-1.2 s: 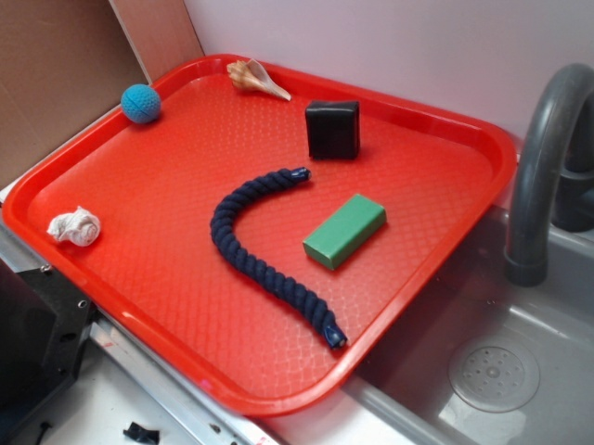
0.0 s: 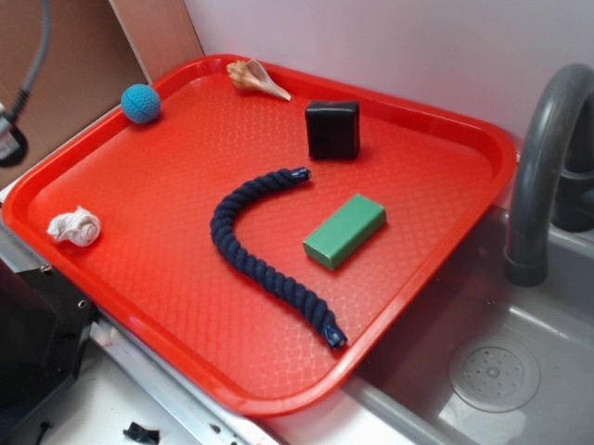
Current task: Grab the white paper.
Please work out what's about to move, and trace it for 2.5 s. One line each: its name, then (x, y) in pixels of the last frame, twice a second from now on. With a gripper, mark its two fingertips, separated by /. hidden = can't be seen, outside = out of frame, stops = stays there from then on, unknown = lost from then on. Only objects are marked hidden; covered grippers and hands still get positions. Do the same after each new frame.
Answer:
crumpled white paper: (75, 227) (75, 227) (73, 226) (67, 228) (67, 192) (78, 96)
robot's right gripper: outside/(21, 138) (44, 173)/(75, 198) (77, 203)/(105, 231) (80, 216)/(102, 240) (76, 201)/(95, 217) (102, 91)/(124, 102)

